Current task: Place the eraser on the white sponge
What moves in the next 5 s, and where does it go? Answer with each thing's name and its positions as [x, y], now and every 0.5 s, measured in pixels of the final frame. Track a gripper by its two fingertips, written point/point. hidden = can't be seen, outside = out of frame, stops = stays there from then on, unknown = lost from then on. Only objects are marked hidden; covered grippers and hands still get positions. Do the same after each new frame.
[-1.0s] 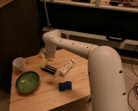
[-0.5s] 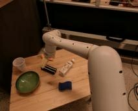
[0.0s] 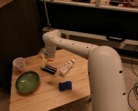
black eraser with white stripes: [49, 70] [49, 70] [49, 70] [49, 70] [49, 70] [49, 70] [49, 70] [49, 70] [48, 70] [52, 69] [58, 69]
robot's right gripper: [51, 59]/[42, 68] [51, 59]/[42, 68] [51, 59]/[42, 68] [51, 59]/[42, 68] [51, 56]/[41, 66] [49, 57]/[41, 67] [48, 61]/[41, 71] [48, 64]/[41, 74] [49, 67]/[44, 73] [49, 69]/[48, 70] [57, 68]/[56, 68]

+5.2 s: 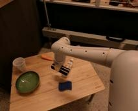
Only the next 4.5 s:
black eraser with white stripes: [61, 69] [63, 75] [65, 80] [65, 83] [64, 82] [65, 82] [65, 83] [65, 84] stops
robot's right gripper: [58, 69]/[58, 70] [58, 80]/[57, 81] [63, 87]/[63, 87] [62, 82]/[61, 83] [62, 82]/[62, 83] [63, 83]/[63, 83] [63, 83]/[63, 84] [64, 84]/[63, 85] [64, 82]/[62, 87] [65, 79]/[60, 91]

